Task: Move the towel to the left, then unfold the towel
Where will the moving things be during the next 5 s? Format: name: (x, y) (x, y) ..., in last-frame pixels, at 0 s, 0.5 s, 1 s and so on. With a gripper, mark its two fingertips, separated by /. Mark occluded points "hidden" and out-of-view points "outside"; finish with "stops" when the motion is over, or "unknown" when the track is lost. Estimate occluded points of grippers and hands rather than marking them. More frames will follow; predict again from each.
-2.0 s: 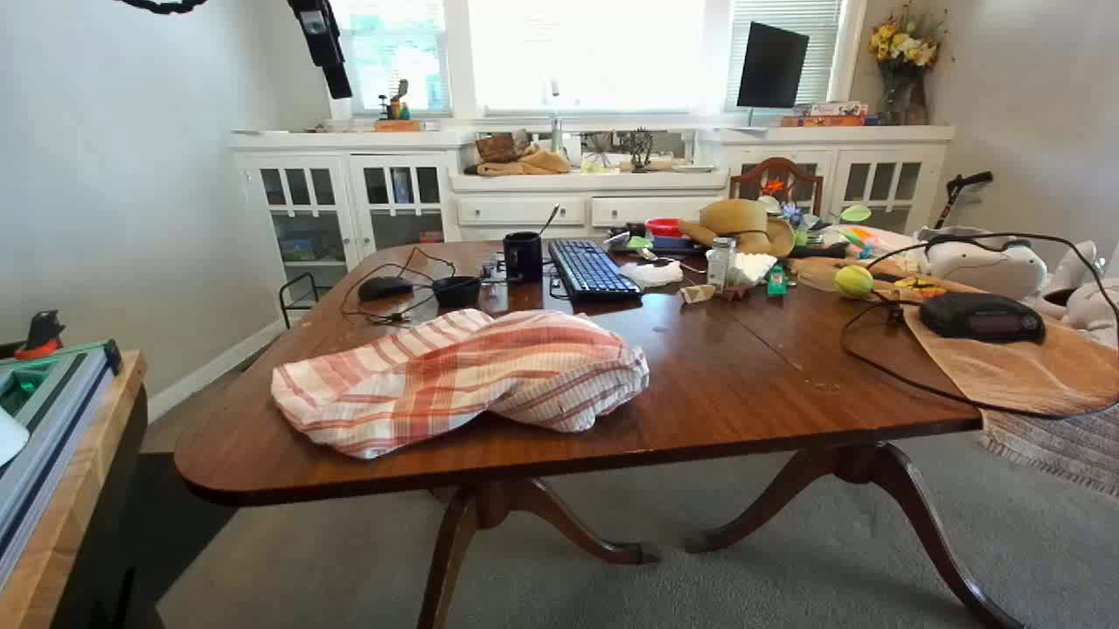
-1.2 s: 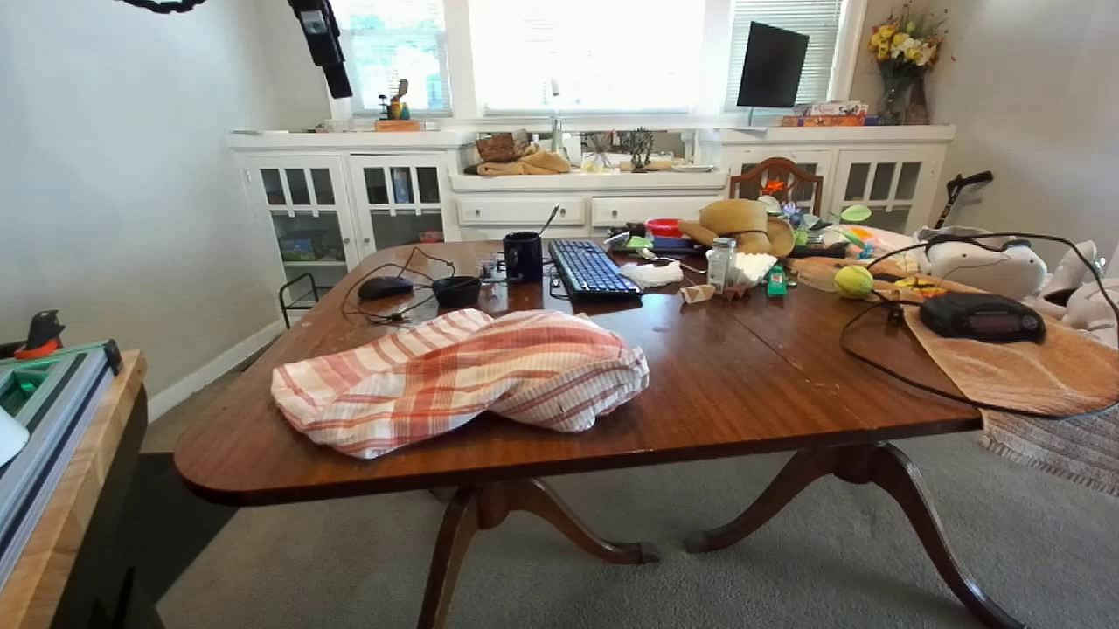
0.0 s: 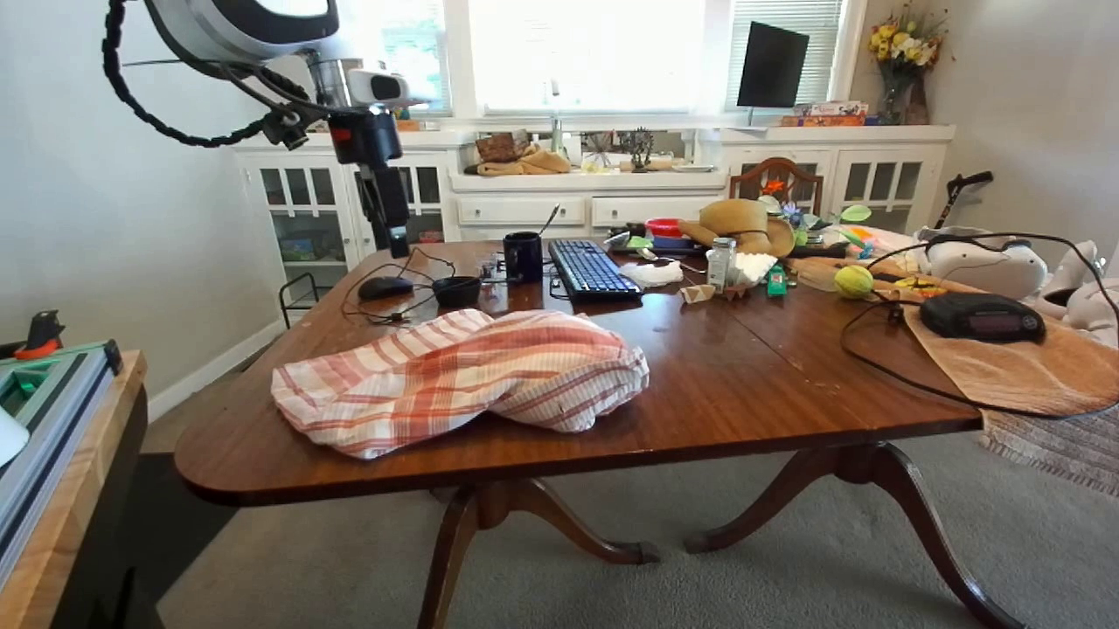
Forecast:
red and white plaid towel: (460, 377) (460, 377) (460, 377) (460, 377) (460, 377) (460, 377) (466, 377) (448, 366) (426, 352) (405, 339) (400, 339)
gripper: (403, 256)/(387, 249) (408, 271)/(391, 263) (409, 271)/(392, 263) (419, 273)/(401, 271) (426, 299)/(413, 299) (430, 333)/(421, 331) (440, 342)/(436, 341) (427, 335)/(425, 335) (396, 324)/(393, 324) (384, 317)/(381, 316) (367, 300)/(356, 298)

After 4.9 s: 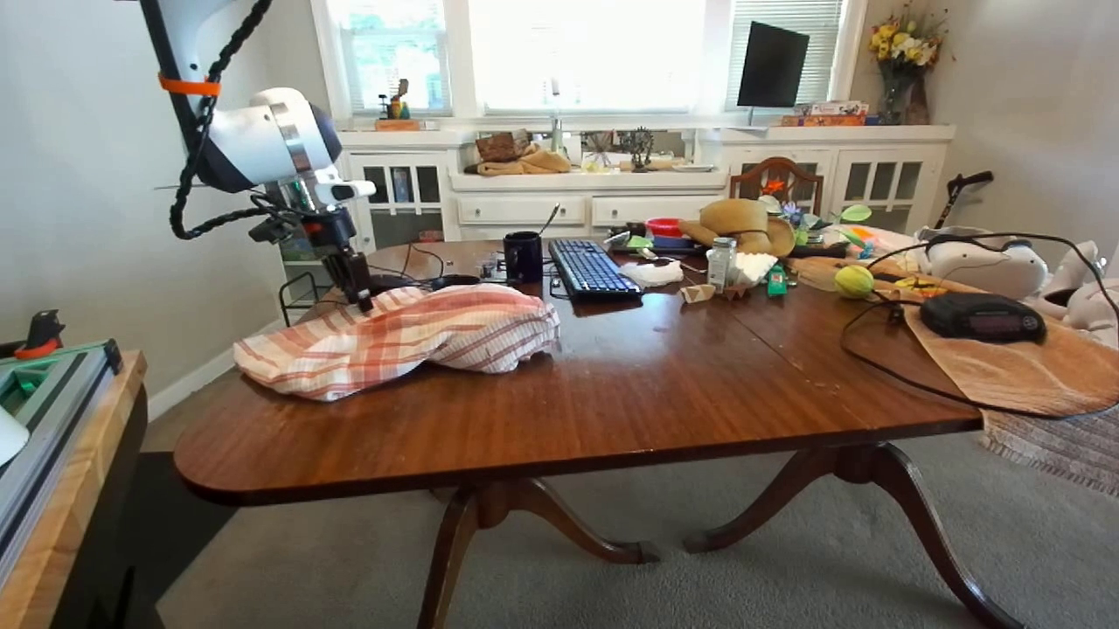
red and white plaid towel: (400, 339) (400, 339) (400, 339) (400, 339) (400, 339) (402, 338) (413, 332) (423, 336) (432, 345) (447, 346) (463, 346)
gripper: (370, 310)/(360, 309) (401, 251)/(388, 250) (470, 242)/(455, 246) (478, 278)/(463, 283) (484, 296)/(476, 300) (485, 297)/(485, 297) (479, 271)/(478, 271) (477, 254)/(477, 254) (472, 266)/(473, 266) (487, 277)/(488, 277) (547, 249)/(547, 248)

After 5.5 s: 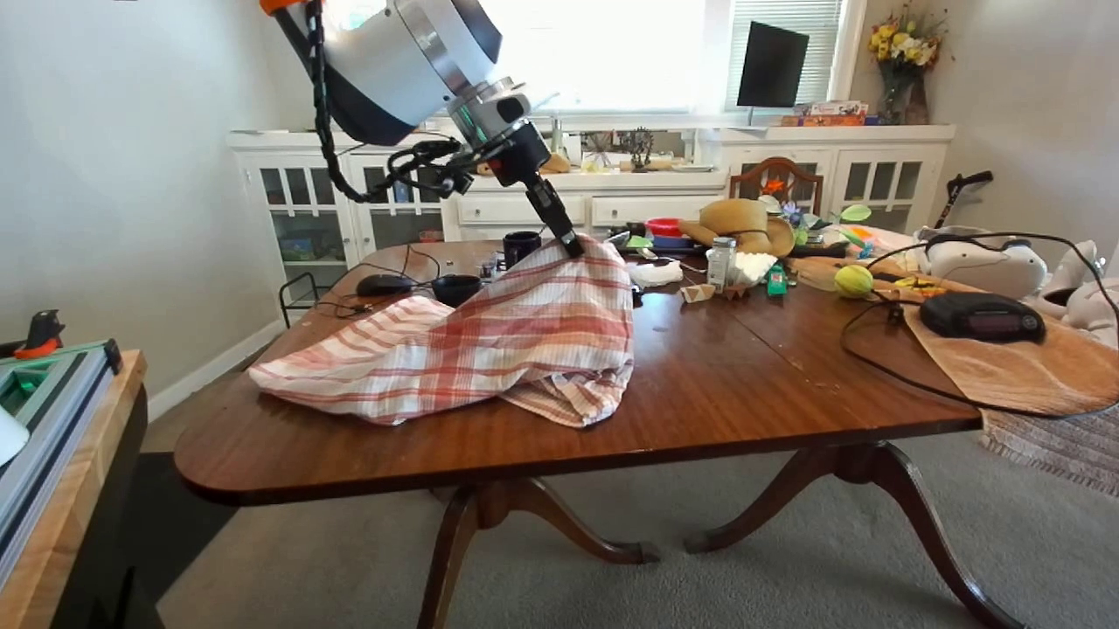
red and white plaid towel: (479, 346) (469, 354) (460, 362) stops
gripper: (579, 255)/(578, 255) (577, 276)/(569, 269) (563, 277)/(548, 263) (537, 344)/(521, 306) (561, 373)/(549, 325) (600, 388)/(590, 339) (608, 409)/(600, 356) (594, 426)/(587, 384) (592, 422)/(581, 380) (589, 418)/(579, 383) (582, 433)/(574, 403)

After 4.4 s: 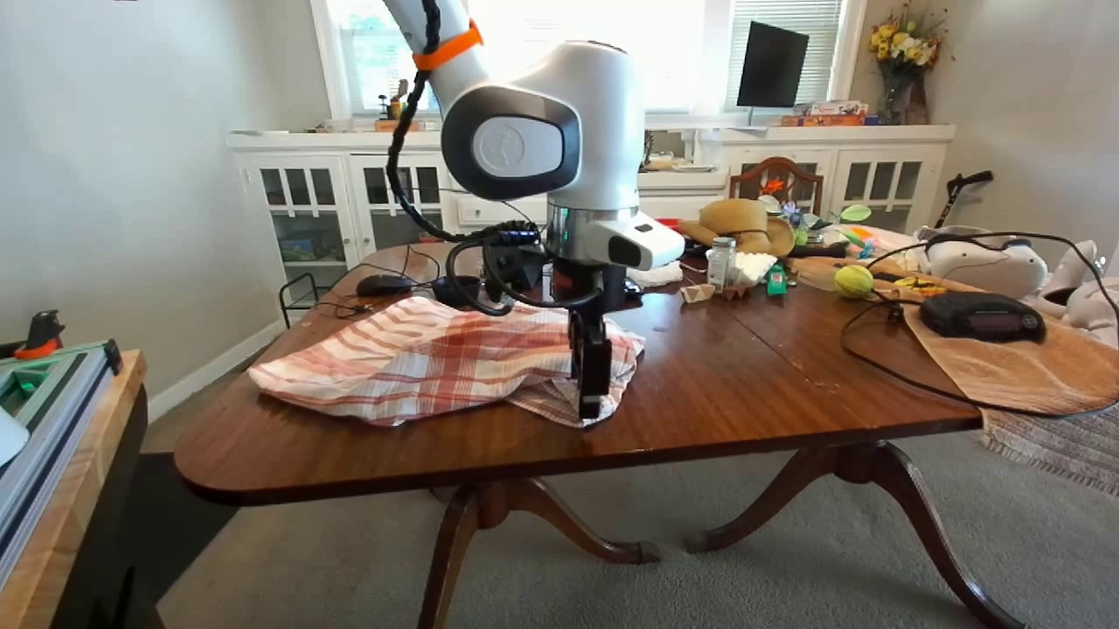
red and white plaid towel: (460, 362) (460, 362) (460, 362) (458, 363) (455, 362) (480, 357) (511, 355) (527, 351) (540, 331) (536, 315) (536, 311)
gripper: (590, 416)/(579, 380) (582, 431)/(574, 400) (592, 426)/(577, 389) (594, 416)/(587, 401) (586, 398)/(584, 394) (595, 302)/(592, 300) (621, 248)/(617, 247) (620, 240)/(616, 240) (597, 169)/(592, 170) (574, 108)/(569, 110) (568, 85)/(564, 87)

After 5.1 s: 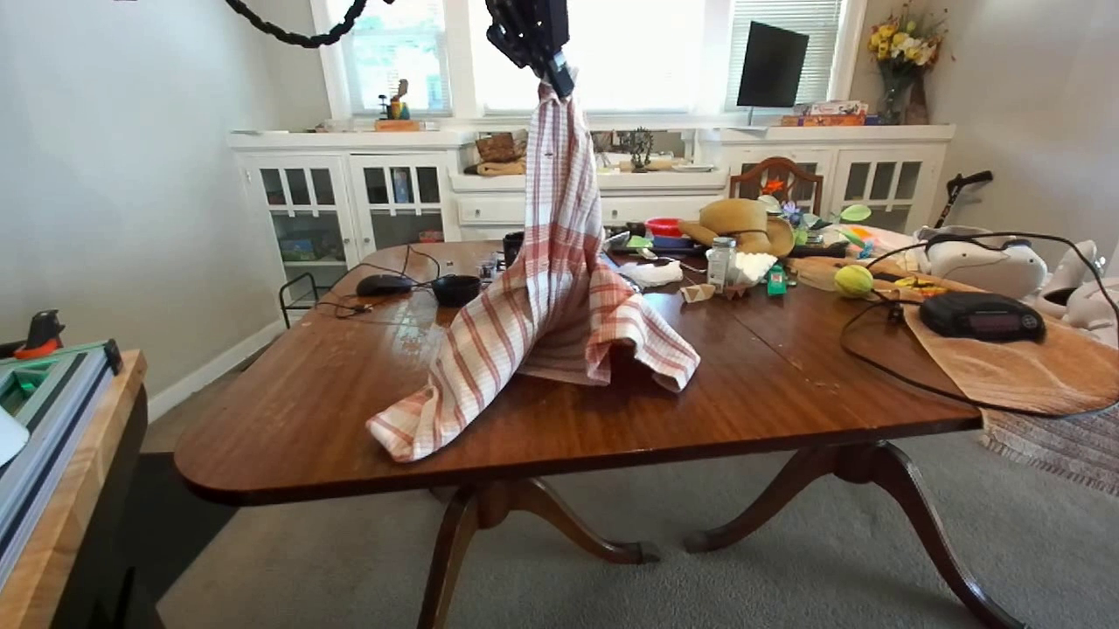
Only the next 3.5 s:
red and white plaid towel: (537, 311) (544, 326) (552, 341) (557, 355) (551, 365) (556, 370) stops
gripper: (567, 94)/(563, 96) (583, 142)/(577, 144) (654, 176)/(648, 178) (708, 233)/(702, 234) (715, 309)/(710, 309) (740, 339)/(721, 341) (679, 290)/(635, 303) (569, 236)/(527, 253)

